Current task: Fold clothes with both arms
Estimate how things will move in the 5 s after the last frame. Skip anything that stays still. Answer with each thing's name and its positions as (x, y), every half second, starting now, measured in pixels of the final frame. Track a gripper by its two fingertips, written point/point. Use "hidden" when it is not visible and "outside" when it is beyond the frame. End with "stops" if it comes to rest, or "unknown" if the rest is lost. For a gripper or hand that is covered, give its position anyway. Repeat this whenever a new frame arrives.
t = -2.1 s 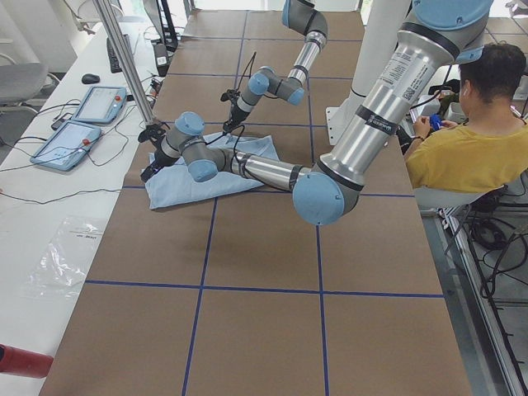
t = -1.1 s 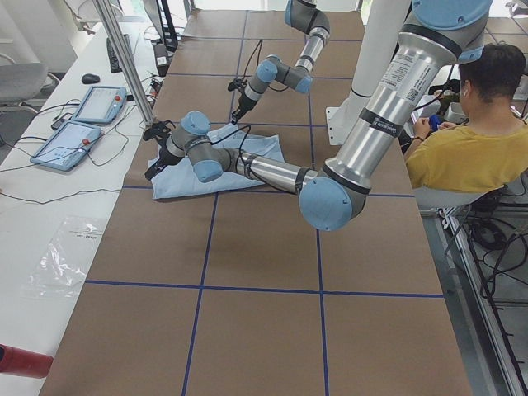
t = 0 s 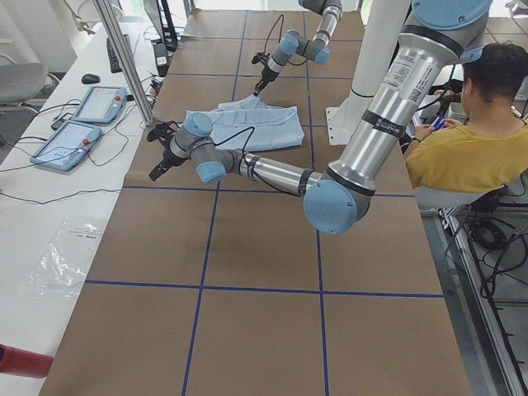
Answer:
robot's right gripper: (255, 96)/(255, 95) (253, 99)/(257, 93) (251, 117)/(255, 105) (261, 122)/(260, 108) (276, 124)/(274, 114) (280, 124)/(279, 115) (282, 122)/(281, 116) (283, 121)/(282, 116) (284, 123)/(283, 117) stops

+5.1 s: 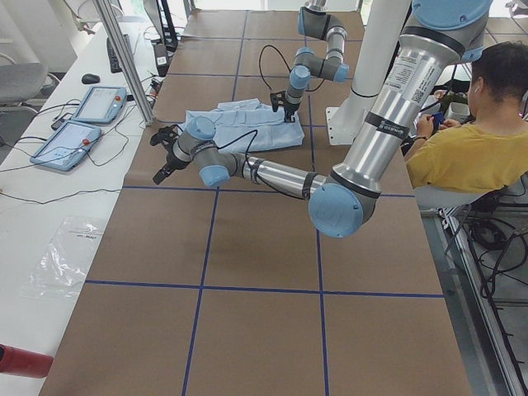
robot's left gripper: (157, 182)/(173, 169) (157, 182)/(173, 169) (158, 181)/(173, 168) (158, 181)/(173, 168) (158, 182)/(174, 169) (159, 183)/(174, 170) (159, 184)/(175, 171) (159, 185)/(175, 171) (159, 184)/(175, 171) (159, 183)/(175, 170) (184, 168)/(196, 151)
robot's right gripper: (286, 123)/(286, 119) (286, 114)/(286, 114) (282, 97)/(282, 97) (280, 93)/(280, 92) (275, 97)/(276, 86) (261, 106)/(262, 93) (264, 110)/(262, 96) (265, 110)/(263, 96) (259, 103)/(256, 89) (252, 83)/(249, 68) (247, 78)/(246, 66)

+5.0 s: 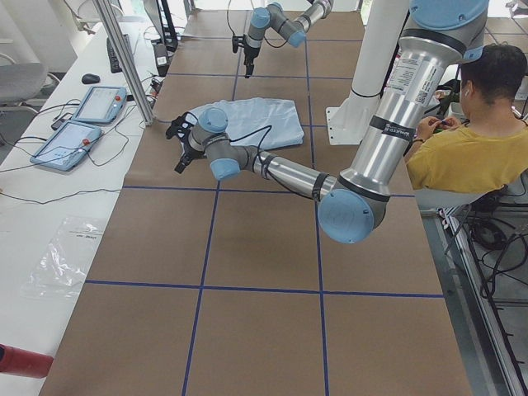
robot's left gripper: (180, 170)/(192, 153) (243, 151)/(250, 132) (279, 150)/(280, 132) (291, 148)/(291, 132) (293, 149)/(294, 137) (294, 147)/(294, 135) (295, 145)/(295, 140) (293, 143)/(293, 143) stops
robot's right gripper: (247, 78)/(246, 66) (247, 76)/(248, 69) (251, 73)/(252, 68) (251, 74)/(253, 68) (251, 75)/(253, 69) (252, 75)/(254, 70) (252, 76)/(254, 70) (253, 77)/(255, 71) (263, 87)/(269, 82) (286, 105)/(294, 101) (291, 111)/(299, 107)

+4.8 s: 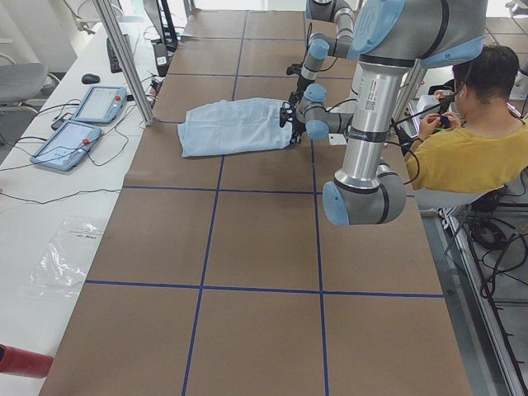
light blue shirt: (242, 127) (242, 127) (242, 127) (242, 127) (242, 127) (248, 127) (256, 126) (262, 126) (258, 128) (253, 131) (249, 134)
robot's left gripper: (291, 142)/(291, 142) (291, 142)/(291, 142) (291, 141)/(291, 141) (291, 141)/(291, 141) (291, 141)/(291, 141) (293, 135)/(293, 134) (303, 113)/(303, 113) (311, 96)/(311, 96) (278, 111)/(278, 111) (243, 128)/(243, 128) (232, 141)/(232, 140)
robot's right gripper: (291, 109)/(299, 105) (289, 114)/(298, 110) (288, 115)/(297, 111) (287, 115)/(296, 112) (289, 116)/(290, 115) (287, 114)/(287, 114) (294, 92)/(294, 92) (300, 82)/(300, 82) (278, 93)/(278, 93) (252, 104)/(252, 104) (232, 113)/(232, 112)

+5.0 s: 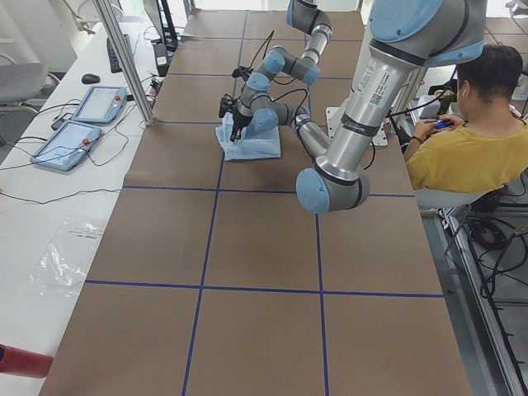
robot's left gripper: (232, 140)/(232, 140) (230, 142)/(230, 142) (228, 142)/(228, 142) (220, 144)/(224, 133) (232, 149)/(236, 134) (219, 151)/(224, 138) (213, 152)/(217, 141) (215, 153)/(217, 145) (217, 151)/(217, 151) (208, 153)/(208, 153) (204, 152)/(205, 150)
robot's right gripper: (233, 112)/(233, 112) (225, 117)/(225, 117) (222, 118)/(223, 118) (211, 112)/(218, 106) (213, 103)/(220, 95) (214, 103)/(221, 95) (216, 104)/(222, 96) stops

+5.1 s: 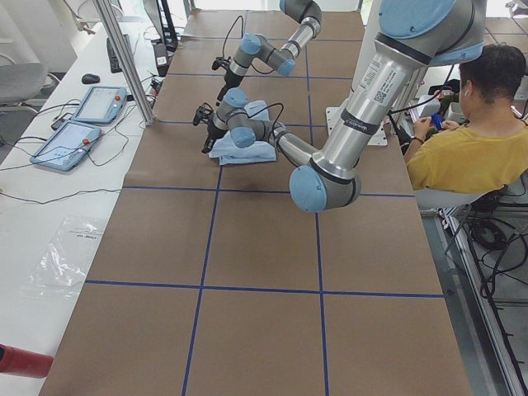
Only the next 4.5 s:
robot's left gripper: (204, 152)/(206, 147) (206, 150)/(215, 136) (199, 174)/(216, 161) (201, 239)/(220, 221) (213, 272)/(227, 247) (228, 274)/(238, 247) (242, 280)/(251, 252) stops
robot's right gripper: (218, 106)/(224, 98) (213, 95)/(219, 87) (219, 47)/(220, 38) (244, 13)/(241, 5) (270, 8)/(268, 1) (273, 5)/outside stops

